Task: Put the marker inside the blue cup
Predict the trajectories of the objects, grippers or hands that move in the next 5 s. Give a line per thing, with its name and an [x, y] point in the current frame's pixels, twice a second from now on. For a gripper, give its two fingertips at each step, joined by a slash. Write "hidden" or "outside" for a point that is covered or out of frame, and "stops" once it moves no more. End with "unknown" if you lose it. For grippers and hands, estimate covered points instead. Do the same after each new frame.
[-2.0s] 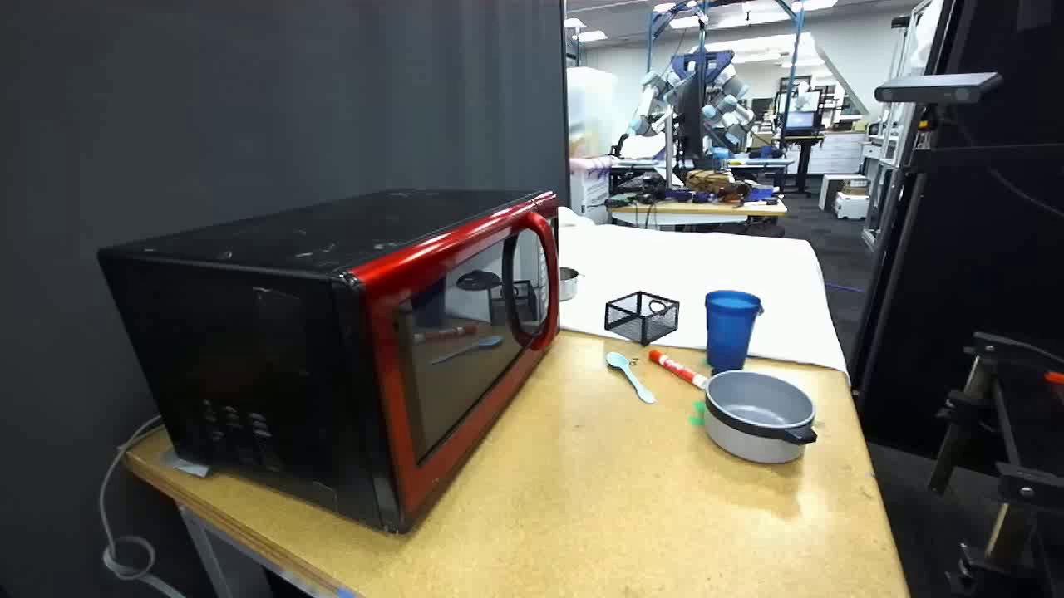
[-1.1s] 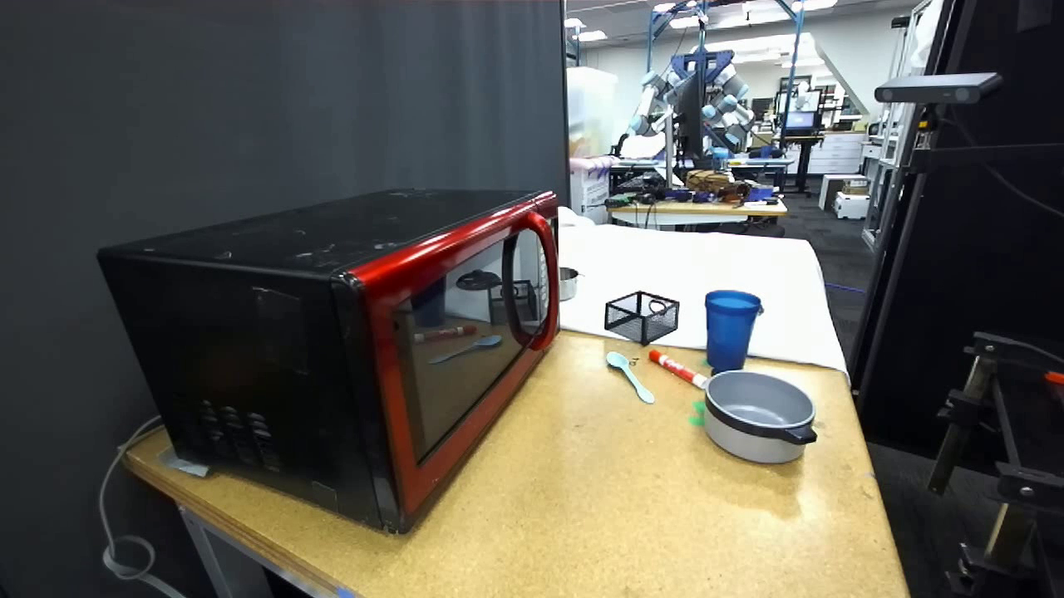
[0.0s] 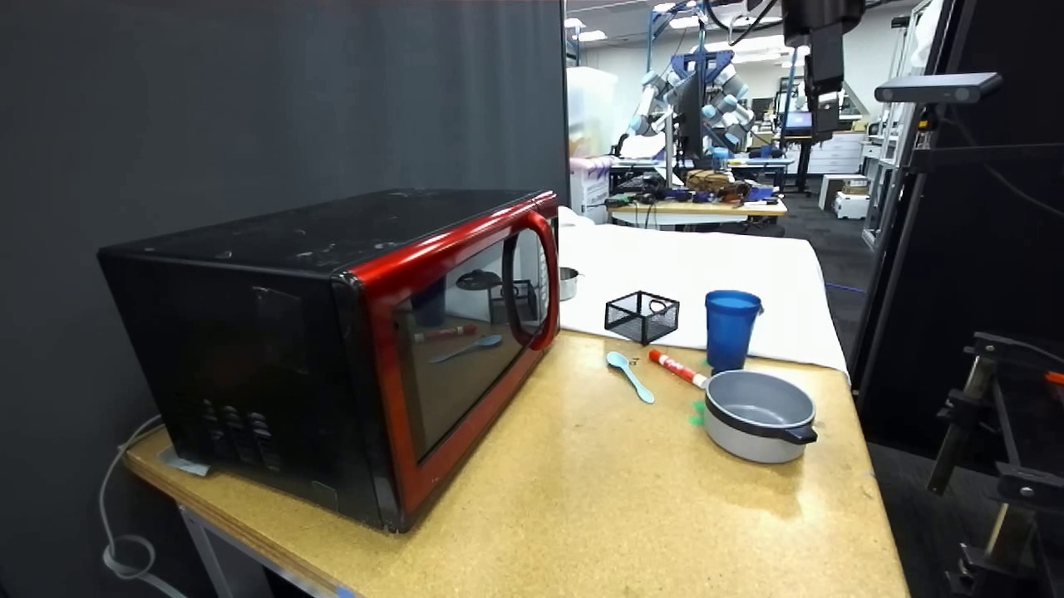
gripper: [821, 139]/[828, 132] [760, 179]/[761, 171] [736, 240]/[728, 254] [733, 246]/[721, 259] [690, 271]/[652, 266] [691, 307]/[645, 297] [695, 321]/[654, 327] [694, 319]/[654, 325] [682, 313]/[649, 325] [685, 311]/[655, 329] [677, 329]/[649, 349]

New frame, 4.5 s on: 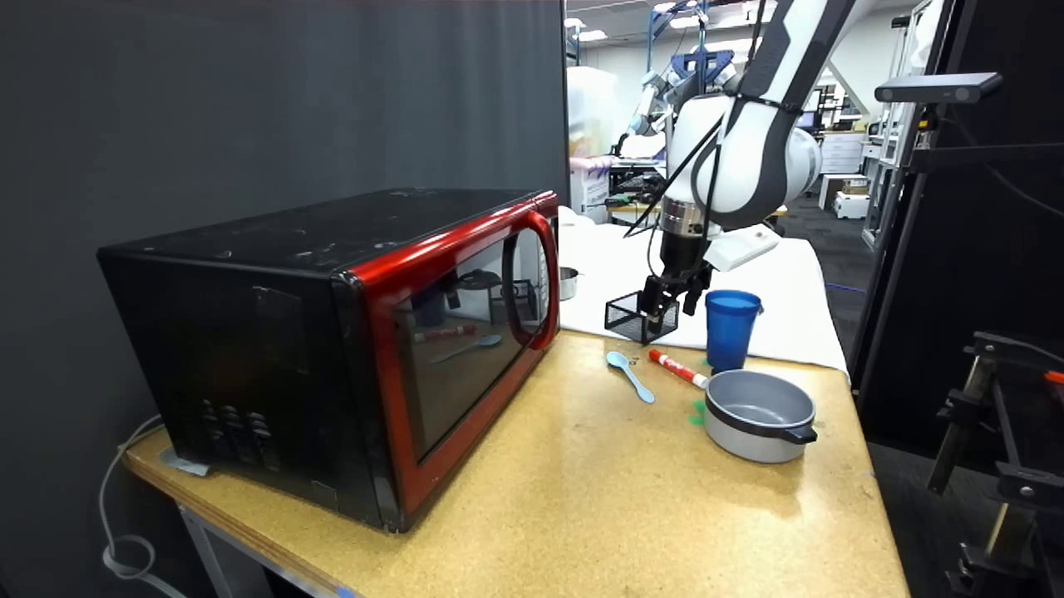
red and white marker: [680, 370] [680, 370] [680, 370] [679, 370] [677, 370] [659, 290] [672, 226] [706, 248] [740, 271] [734, 286] hidden
gripper: [685, 313]/[655, 331] [677, 330]/[649, 350] [694, 351]/[666, 372] [685, 362]/[668, 375] [678, 367]/[672, 372] [660, 287]/[655, 290] [674, 228]/[669, 229] [701, 227]/[696, 228] [738, 270]/[733, 271] [735, 287]/[730, 288] [720, 295]/[710, 298]

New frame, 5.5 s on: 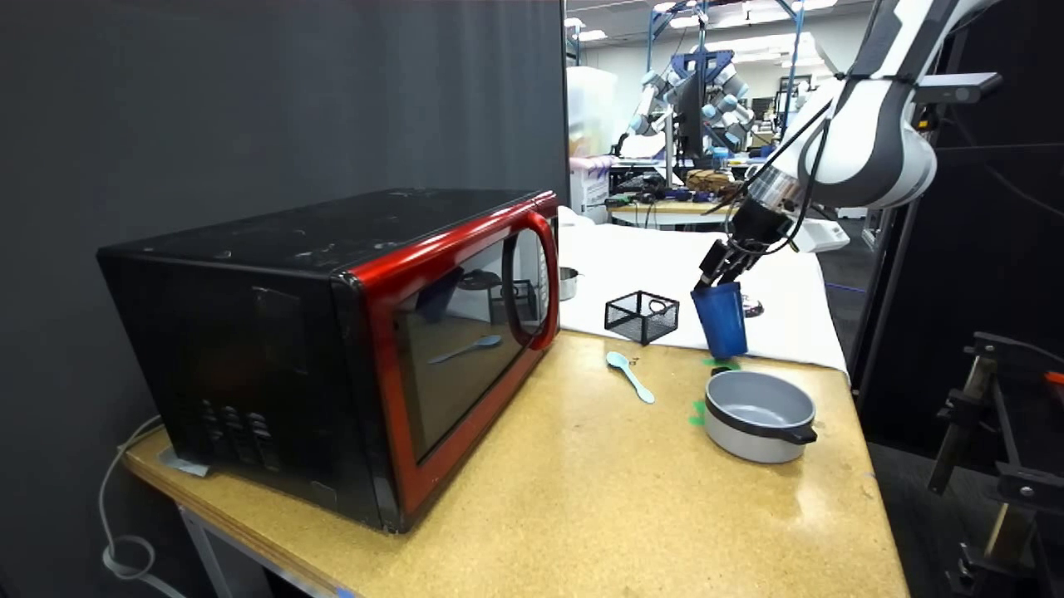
gripper: [719, 285]/[698, 291] [723, 290]/[705, 295] [719, 297]/[709, 300] [731, 276]/[719, 279] [752, 286]/[742, 288] [763, 295]/[751, 299] [782, 258]/[755, 267] [771, 231]/[738, 242] [757, 238]/[719, 246] [732, 252]/[698, 260] [714, 269]/[696, 274]

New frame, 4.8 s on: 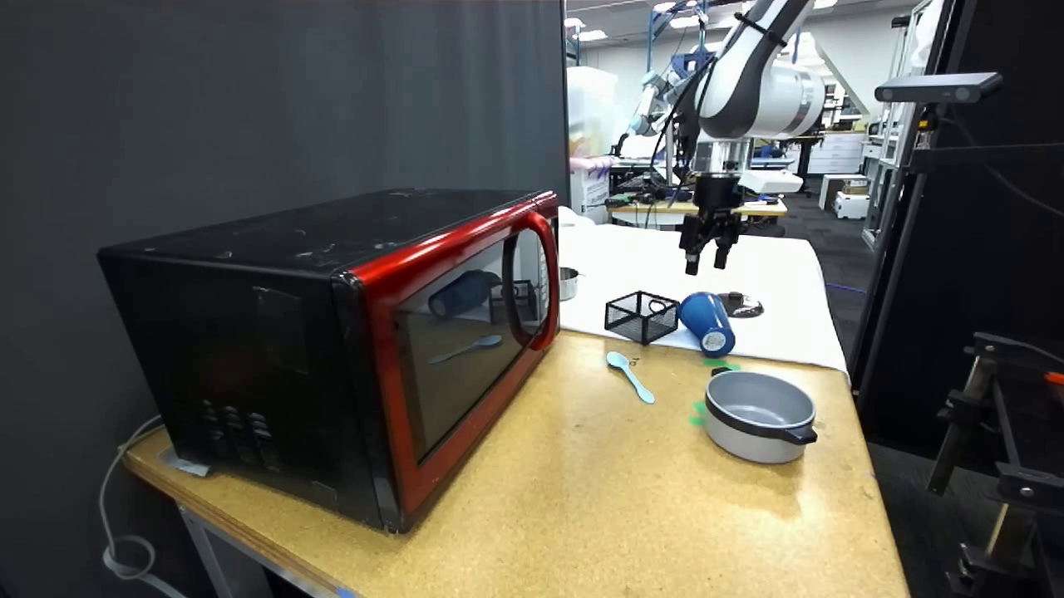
blue plastic cup: [707, 322] [707, 322] [707, 324] [708, 324] [708, 324] [708, 324] [708, 323] [708, 312] [708, 302] [724, 308] [730, 319]
gripper: [718, 266]/[693, 273] [714, 273]/[706, 274] [708, 290]/[709, 288] [706, 290]/[710, 286] [707, 280]/[713, 276] [711, 290]/[717, 287] [712, 311]/[718, 308] [710, 307]/[712, 305] [706, 291]/[706, 292] [720, 298]/[720, 299] [726, 314]/[726, 315]

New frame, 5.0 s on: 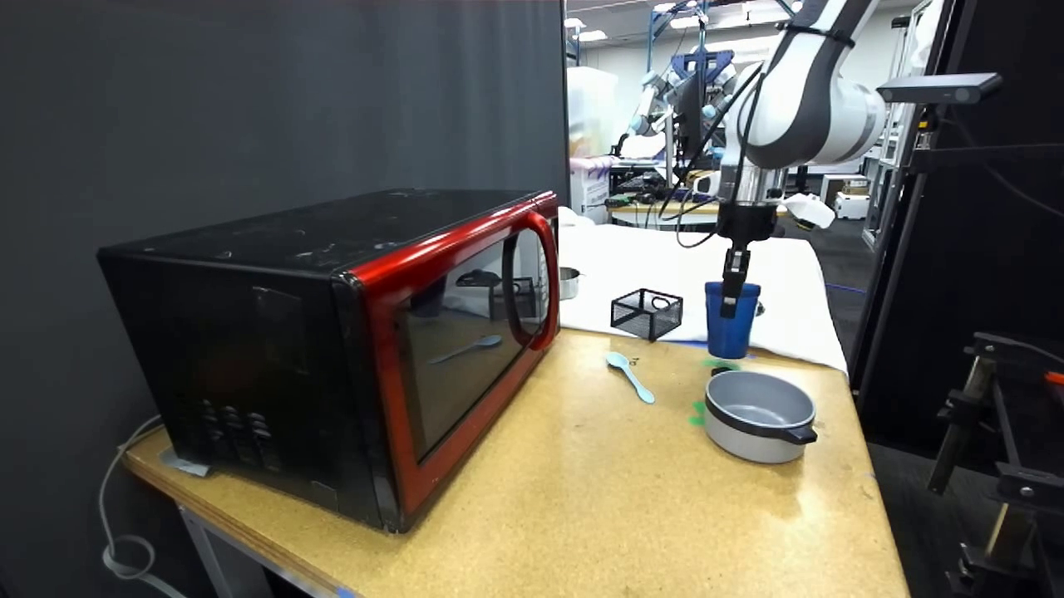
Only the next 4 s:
blue plastic cup: [730, 319] [731, 278] [729, 254] [720, 238] [708, 251] [695, 269] [688, 279] stops
gripper: [726, 314]/[726, 315] [722, 281]/[721, 282] [722, 249]/[721, 250] [708, 234]/[707, 235] [695, 245]/[694, 246] [683, 265]/[681, 266] [676, 275]/[674, 276] [690, 271]/[671, 279] [687, 262]/[658, 274]

